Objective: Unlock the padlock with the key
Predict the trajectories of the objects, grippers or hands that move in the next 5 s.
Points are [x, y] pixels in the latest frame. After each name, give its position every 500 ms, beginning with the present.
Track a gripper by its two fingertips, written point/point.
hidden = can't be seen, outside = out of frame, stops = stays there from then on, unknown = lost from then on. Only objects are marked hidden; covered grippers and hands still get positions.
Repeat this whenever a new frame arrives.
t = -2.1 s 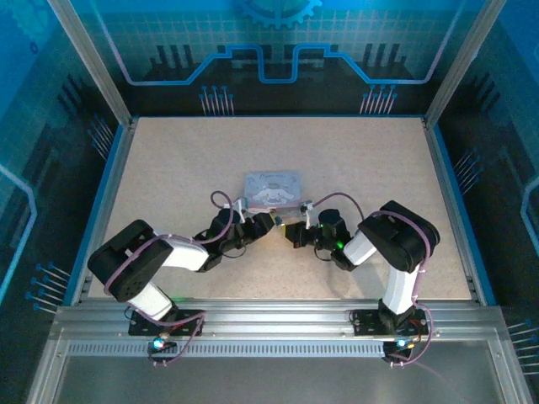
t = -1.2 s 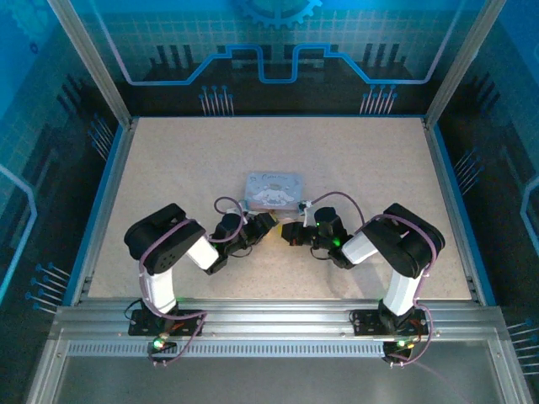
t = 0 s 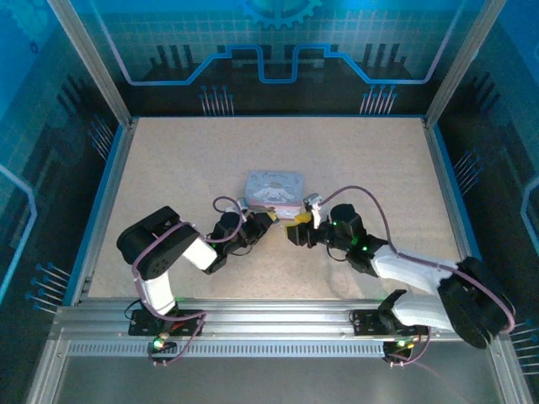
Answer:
robot's left gripper: [272, 219]/[273, 218] [272, 218]/[272, 217] [271, 218]/[271, 217] [271, 218]/[271, 217] [271, 217]/[271, 216] [270, 217]/[271, 216] [270, 214]/[270, 213] [268, 220]/[269, 218] [259, 228]/[266, 220] [222, 205]/[237, 192] [235, 191]/[255, 183]
robot's right gripper: [285, 226]/[295, 218] [290, 238]/[297, 223] [283, 237]/[286, 221] [276, 229]/[279, 218] [276, 223]/[277, 221] [277, 221]/[277, 221] [276, 218]/[277, 218] [274, 224]/[275, 224] [276, 225]/[276, 225] stops

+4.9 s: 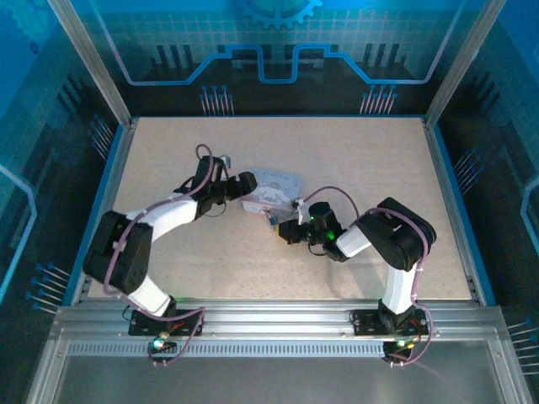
robot's left gripper: [234, 191]/[253, 183] [243, 193]/[258, 188] [240, 201]/[253, 195] [241, 206]/[255, 201] stops
robot's right gripper: [277, 227]/[278, 227] [282, 219]/[288, 217] [285, 201]/[292, 200] [276, 215]/[282, 215] [271, 213]/[277, 214] [269, 209]/[274, 210] stops

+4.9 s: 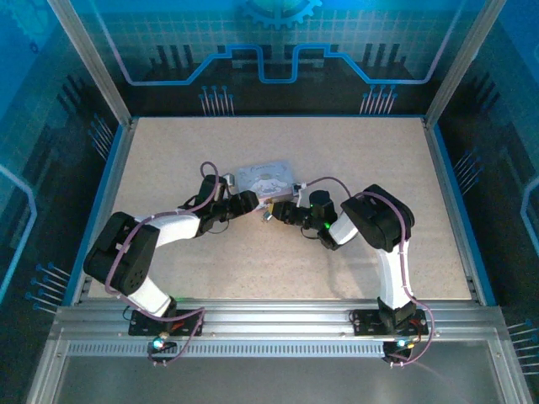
small blue padlock with key: [267, 214] [267, 213] [266, 212] [267, 213] [272, 213] [279, 213] [286, 216] [295, 233] [304, 250] [304, 255] [299, 253]
robot's left gripper: [241, 207]/[256, 201] [241, 207]/[256, 201] [240, 207]/[255, 201] [240, 208]/[255, 202] [240, 208]/[255, 202] [238, 214]/[253, 207] [234, 209]/[251, 203] [210, 195]/[233, 190] [200, 202]/[224, 196] [200, 204]/[225, 199] [201, 206]/[226, 200]
robot's right gripper: [269, 208]/[273, 209] [267, 205]/[270, 206] [269, 206]/[270, 207] [271, 208]/[271, 208] [272, 208]/[272, 208] [282, 203]/[282, 204] [291, 205]/[291, 205] [299, 206]/[299, 206] [311, 243]/[311, 243] [301, 247]/[301, 247] [296, 240]/[302, 238]

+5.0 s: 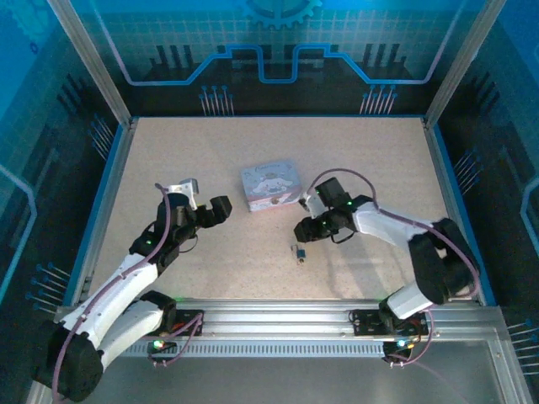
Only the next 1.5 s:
robot's left gripper: [201, 206]/[226, 200] [184, 199]/[212, 192] [168, 194]/[198, 188] [181, 187]/[209, 188]
robot's right gripper: [296, 237]/[303, 235] [330, 200]/[354, 193] [365, 200]/[395, 201] [351, 190]/[379, 188]

